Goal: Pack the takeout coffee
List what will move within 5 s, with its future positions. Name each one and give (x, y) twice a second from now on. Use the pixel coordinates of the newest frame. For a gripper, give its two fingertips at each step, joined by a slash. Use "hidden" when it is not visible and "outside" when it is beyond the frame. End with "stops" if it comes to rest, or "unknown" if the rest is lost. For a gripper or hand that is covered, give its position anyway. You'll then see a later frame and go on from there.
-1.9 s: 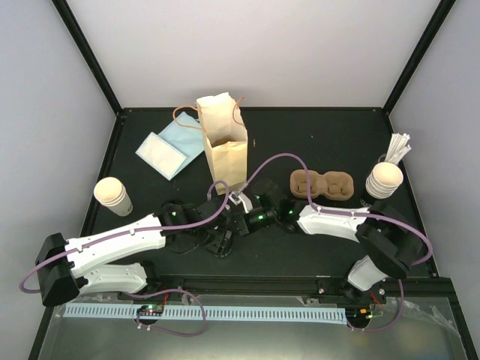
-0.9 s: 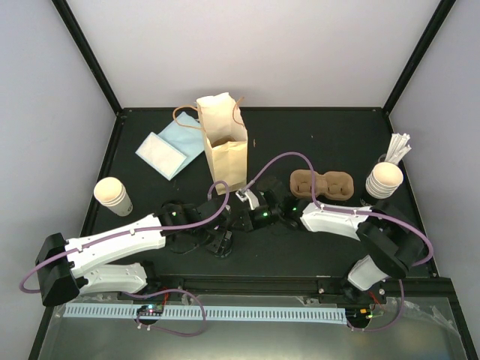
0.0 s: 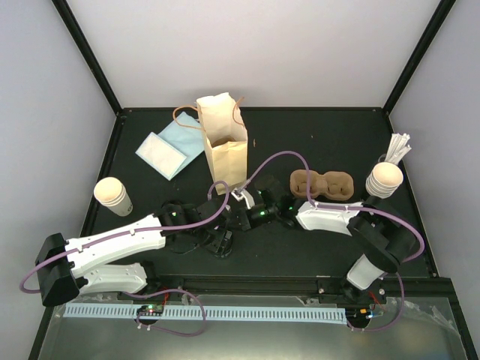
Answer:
robot's right gripper: (225, 227)/(225, 227) (221, 227)/(221, 227) (223, 226)/(223, 226) (230, 229)/(230, 229) (232, 231)/(232, 231) (233, 235)/(233, 235) (234, 237)/(234, 237) (257, 251)/(257, 251) (247, 242)/(252, 240) (246, 241)/(251, 239) (248, 237)/(254, 234)

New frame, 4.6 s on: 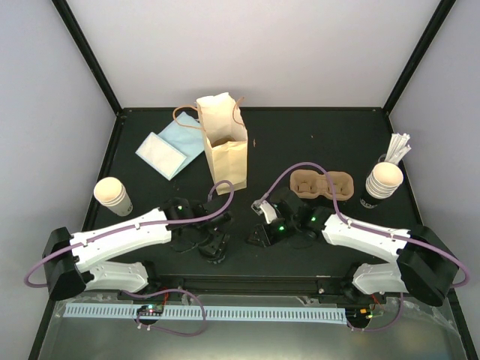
black lidded coffee cup: (215, 249) (225, 233) (235, 222) (240, 220) (242, 220) (242, 219) (241, 219) (244, 220) stops
robot's left gripper: (203, 240)/(223, 249) (210, 229)/(230, 239) (227, 211)/(247, 220) (232, 211)/(251, 222) (235, 211)/(253, 222) (234, 211)/(252, 221) (232, 210)/(250, 221) (236, 210)/(253, 221) (238, 210)/(256, 222) (239, 211)/(256, 223) (238, 207)/(261, 222)
robot's right gripper: (246, 241)/(251, 239) (250, 232)/(256, 229) (258, 218)/(265, 217) (254, 219)/(260, 218) (255, 213)/(260, 213) (253, 213)/(256, 213) (252, 213)/(254, 213) (255, 214)/(258, 214) (257, 210)/(264, 209) (252, 214)/(258, 213) (253, 214)/(258, 214)

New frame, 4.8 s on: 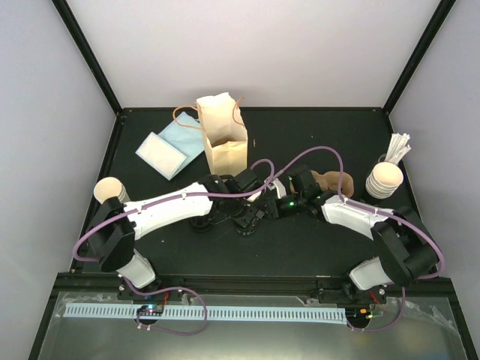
robot's left gripper: (238, 210)/(258, 224) (239, 197)/(263, 212) (220, 192)/(246, 204) (198, 187)/(226, 195) (183, 188)/(212, 191) (179, 191)/(207, 194) (176, 192)/(204, 194) stops
robot's right gripper: (253, 214)/(257, 213) (254, 215)/(259, 214) (255, 211)/(262, 208) (248, 212)/(265, 200) (241, 219)/(262, 201) (237, 223)/(257, 204) (237, 225)/(256, 206) (236, 225)/(256, 207) (236, 223)/(256, 205) (237, 222)/(256, 206) (235, 219)/(253, 204)

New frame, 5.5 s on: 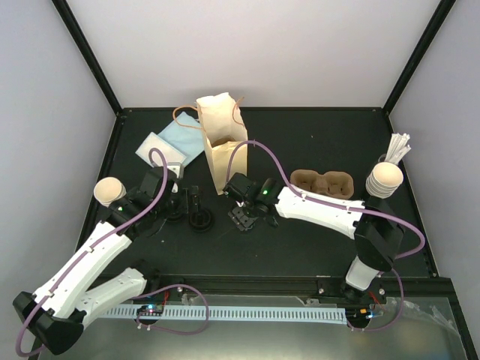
black lidded coffee cup: (244, 216) (245, 213) (249, 207) (254, 203) (258, 200) (261, 194) (263, 191) (263, 192) (261, 196) (258, 203) (257, 205)
robot's left gripper: (173, 193)/(201, 193) (169, 192)/(197, 190) (164, 193)/(192, 189) (159, 190)/(188, 185) (167, 172)/(196, 167) (180, 153)/(209, 146) (188, 134)/(216, 126) (191, 131)/(219, 124) (187, 125)/(216, 119) (185, 122)/(215, 117) (193, 126)/(221, 122)
robot's right gripper: (237, 219)/(253, 204) (239, 215)/(255, 201) (243, 208)/(260, 195) (247, 205)/(265, 192) (251, 204)/(269, 191) (257, 196)/(276, 183) (258, 194)/(277, 181) (258, 194)/(277, 181) (254, 202)/(272, 188) (252, 210)/(269, 197) (251, 211)/(268, 198)

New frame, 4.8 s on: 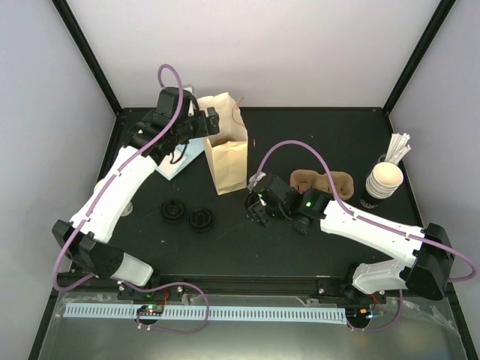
brown paper bag: (224, 144) (224, 144) (224, 144) (223, 146) (223, 152) (227, 158) (231, 160) (239, 163) (249, 166) (254, 168) (255, 171)
black lidded coffee cup: (257, 205) (257, 204) (257, 204) (261, 200) (273, 184) (286, 169) (289, 162) (291, 154) (287, 158) (279, 173) (280, 175)
robot's left gripper: (189, 123)/(218, 118) (196, 129)/(224, 125) (199, 133)/(217, 130) (205, 133)/(205, 133) (204, 140)/(204, 140) (214, 146)/(214, 146) (215, 148)/(215, 148) (222, 150)/(222, 150) (234, 153)/(234, 153) (240, 155)/(240, 155) (242, 155)/(242, 156)
robot's right gripper: (251, 211)/(268, 198) (251, 211)/(268, 198) (251, 210)/(268, 197) (255, 207)/(273, 194) (270, 189)/(291, 176) (285, 176)/(307, 164) (286, 172)/(309, 159) (291, 160)/(316, 147) (288, 168)/(311, 153) (277, 186)/(297, 169) (281, 187)/(301, 170)

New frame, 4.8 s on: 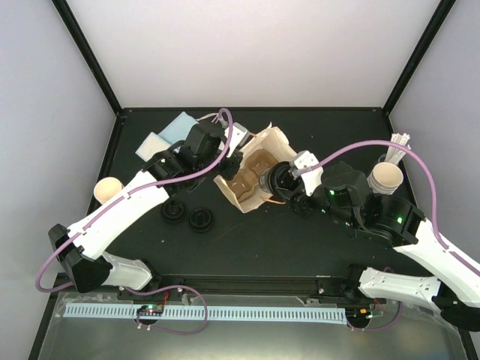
brown paper bag: (255, 169) (255, 172) (255, 178) (254, 183) (252, 186) (255, 196) (257, 207) (253, 209) (252, 214) (255, 224) (257, 230)
black lidded coffee cup: (277, 178) (284, 170) (292, 164) (290, 170) (280, 183) (268, 209) (264, 226) (263, 223) (259, 226) (255, 230) (253, 231)
robot's left gripper: (241, 154)/(241, 154) (242, 158)/(242, 158) (244, 162)/(244, 162) (242, 167)/(242, 167) (239, 166)/(239, 166) (241, 171)/(241, 171) (248, 185)/(248, 185) (247, 198)/(247, 198) (246, 201)/(246, 201) (247, 209)/(247, 209) (248, 216)/(248, 216)
robot's right gripper: (278, 189)/(297, 172) (284, 182)/(305, 165) (293, 178)/(314, 159) (291, 184)/(310, 164) (281, 195)/(296, 173) (272, 225)/(280, 201) (269, 249)/(271, 224) (270, 241)/(273, 216) (261, 242)/(262, 219) (257, 249)/(256, 226) (255, 251)/(253, 229)

